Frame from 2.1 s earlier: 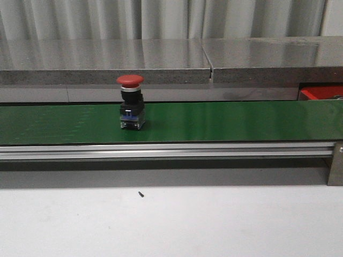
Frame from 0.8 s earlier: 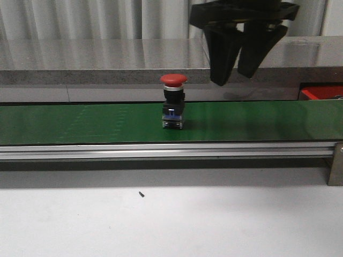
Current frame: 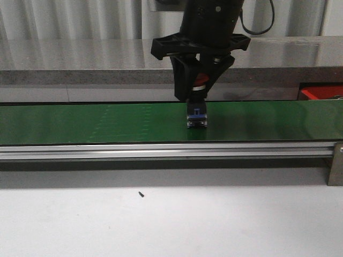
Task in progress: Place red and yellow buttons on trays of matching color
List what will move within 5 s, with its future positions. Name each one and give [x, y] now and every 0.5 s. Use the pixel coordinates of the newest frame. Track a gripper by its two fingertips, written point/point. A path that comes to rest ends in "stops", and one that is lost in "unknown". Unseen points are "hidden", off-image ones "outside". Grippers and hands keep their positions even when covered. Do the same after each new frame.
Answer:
red push button: [197, 101] [255, 79] [312, 58] hidden hidden hidden hidden hidden hidden hidden hidden
robot's right gripper: [182, 95]/[199, 92] [202, 77]/[219, 74] [298, 52]/[317, 51] outside outside outside outside outside outside outside outside

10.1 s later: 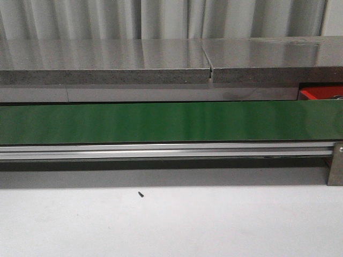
red push button: hidden hidden hidden hidden hidden hidden hidden hidden hidden [6, 102] [22, 101]

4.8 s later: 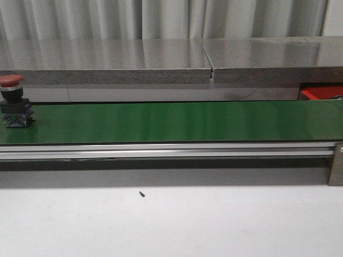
red push button: [14, 102] [33, 101] [48, 101] [64, 101] [81, 101] [98, 100] [115, 100] [132, 100] [148, 100] [166, 99] [184, 99]
yellow push button: hidden hidden hidden hidden hidden hidden hidden hidden [3, 101] [17, 100] [33, 99]

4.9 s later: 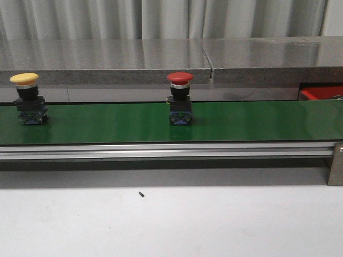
red push button: [180, 99] [198, 99] [213, 98] [228, 98] [244, 77] [299, 37] hidden hidden hidden hidden hidden
yellow push button: [29, 100] [46, 99] [61, 99] [76, 99] [92, 98] [108, 98] [127, 98] [146, 97] [165, 97] [183, 96] [200, 96]
robot's right gripper: outside outside [242, 47]/[277, 43] [219, 80]/[252, 75] [219, 86]/[238, 83] [286, 27]/[308, 27] outside outside outside outside outside

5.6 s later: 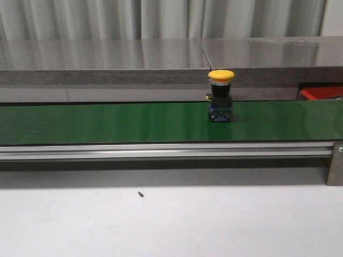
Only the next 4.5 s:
yellow push button: [221, 96] [238, 96] [255, 95] [271, 95] [288, 94] [287, 91] hidden hidden hidden hidden
robot's right gripper: outside outside [320, 44]/outside [302, 73]/[332, 70] [277, 89]/[303, 87] [277, 82]/[296, 81] [337, 56]/outside outside outside outside

